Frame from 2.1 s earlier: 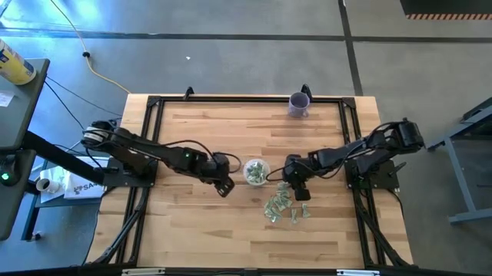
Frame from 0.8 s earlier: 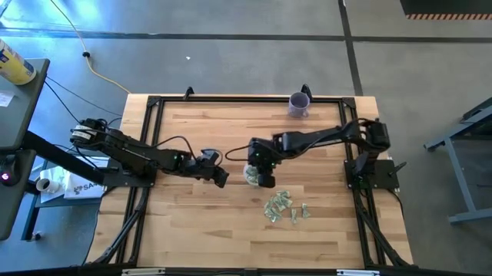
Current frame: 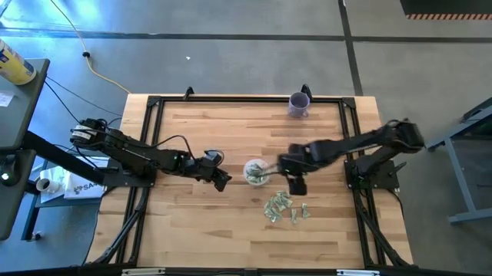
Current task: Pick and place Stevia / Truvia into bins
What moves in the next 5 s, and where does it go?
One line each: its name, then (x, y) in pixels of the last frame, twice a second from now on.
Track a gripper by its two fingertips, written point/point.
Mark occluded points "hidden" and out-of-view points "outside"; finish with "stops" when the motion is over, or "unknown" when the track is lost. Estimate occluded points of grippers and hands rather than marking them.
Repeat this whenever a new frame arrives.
green sweetener packet 2: (283, 194) (283, 194) (281, 195) (271, 175) (264, 169) (260, 172) stops
robot's right gripper: (288, 181)/(288, 169) (285, 194)/(286, 184) (282, 193)/(282, 188) (281, 181)/(281, 180) (259, 173)/(259, 172) (259, 172)/(259, 167) (278, 180)/(276, 167) (285, 201)/(284, 190) (284, 203)/(284, 192) (281, 186)/(282, 184) (272, 169)/(272, 168)

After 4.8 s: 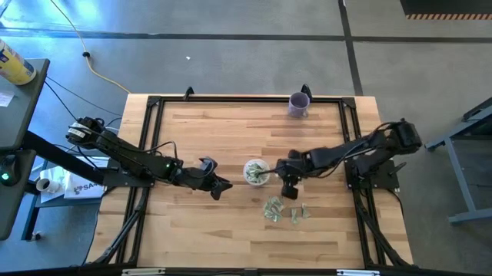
green sweetener packet 4: (305, 211) (305, 211) (305, 211) hidden hidden hidden hidden hidden (296, 202) hidden hidden
robot's right gripper: (283, 180)/(283, 180) (260, 168)/(260, 167) (259, 175)/(260, 170) (281, 188)/(280, 177) (308, 213)/(303, 202) (305, 215)/(299, 207) (306, 212)/(298, 204) (303, 208)/(299, 203) (294, 190)/(294, 190) (255, 170)/(255, 170) (255, 176)/(255, 175)

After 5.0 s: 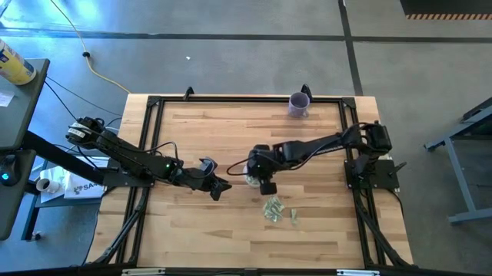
robot's right gripper: (255, 176)/(255, 175) (255, 176)/(255, 174) (251, 175)/(249, 166) (259, 177)/(256, 167) (292, 197)/(287, 186) (288, 203)/(284, 191) (295, 203)/(289, 193) (300, 218)/(293, 208) (297, 222)/(289, 214) (294, 215)/(288, 208) (288, 198)/(288, 197)

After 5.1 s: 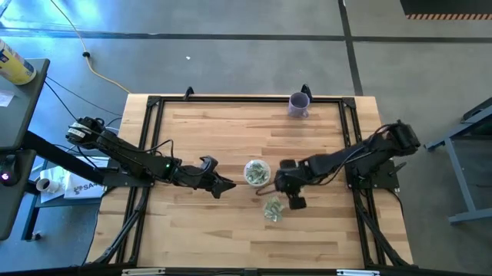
green sweetener packet 6: (270, 205) (270, 205) (270, 205) (270, 205) (270, 205) (270, 205) (272, 202) (266, 190) (259, 178) (255, 168) (259, 167)
robot's right gripper: (283, 192)/(283, 191) (255, 175)/(255, 174) (256, 178)/(255, 174) (265, 183)/(263, 174) (279, 205)/(278, 195) (275, 206)/(277, 197) (283, 199)/(284, 195) (282, 190)/(282, 190) (264, 164)/(264, 164) (257, 172)/(257, 172) (264, 173)/(265, 165)

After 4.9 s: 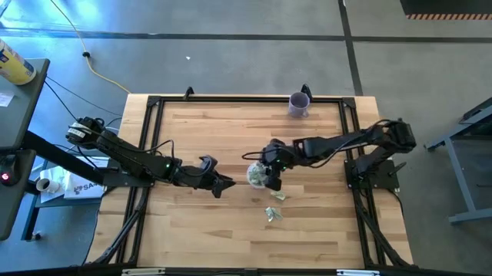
green sweetener packet 7: (278, 195) (278, 195) (277, 195) (277, 193) hidden (261, 177) stops
robot's right gripper: (260, 173)/(261, 167) (283, 193)/(283, 182) (276, 198)/(277, 187) (278, 193)/(278, 193) (278, 161)/(278, 161) (265, 179)/(265, 179) (266, 175)/(266, 172) (288, 197)/(286, 188) (289, 215)/(292, 206) (276, 216)/(278, 207) (276, 211)/(277, 206)

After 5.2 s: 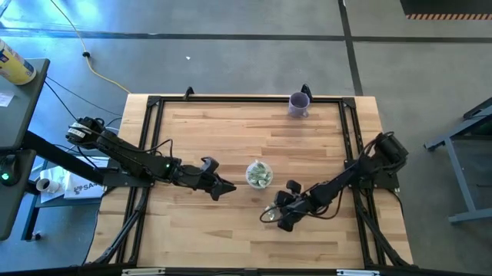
green sweetener packet 8: (274, 209) (273, 174) (262, 168) (261, 175) stops
green sweetener packet 9: (270, 213) (270, 213) (270, 213) (270, 213) (270, 213) (270, 213) (270, 213) (270, 212) (275, 200) (273, 180) (260, 176)
robot's right gripper: (277, 204)/(277, 204) (270, 173)/(270, 173) (257, 172)/(257, 171) (263, 184)/(264, 179) (276, 191)/(276, 184) (276, 217)/(277, 210) (268, 218)/(270, 208) (270, 213)/(273, 203) (278, 207)/(278, 206) (265, 176)/(265, 176) (261, 180)/(263, 174)

